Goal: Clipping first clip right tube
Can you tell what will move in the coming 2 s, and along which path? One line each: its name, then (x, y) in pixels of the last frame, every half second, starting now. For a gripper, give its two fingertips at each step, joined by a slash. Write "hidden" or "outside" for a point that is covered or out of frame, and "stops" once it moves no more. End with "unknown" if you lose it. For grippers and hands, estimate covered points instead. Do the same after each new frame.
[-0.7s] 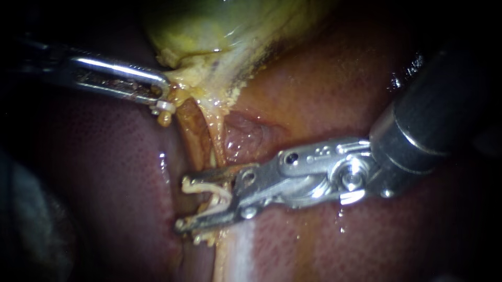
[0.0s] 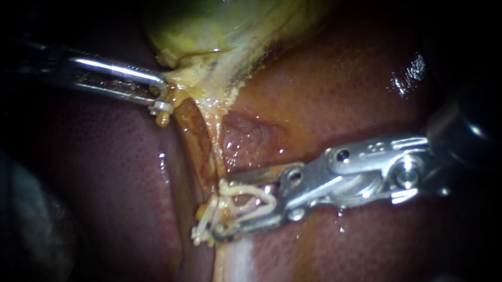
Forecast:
white surgical clip: (246, 205) (256, 189) (241, 194) (221, 204) (209, 210)
thin tissue tube: (220, 176) (222, 176) (218, 177) (213, 178) (210, 179)
right gripper: (222, 185)/(215, 234) (232, 170)/(227, 215) (216, 175)/(210, 220) (195, 186)/(189, 230) (182, 192)/(177, 236)

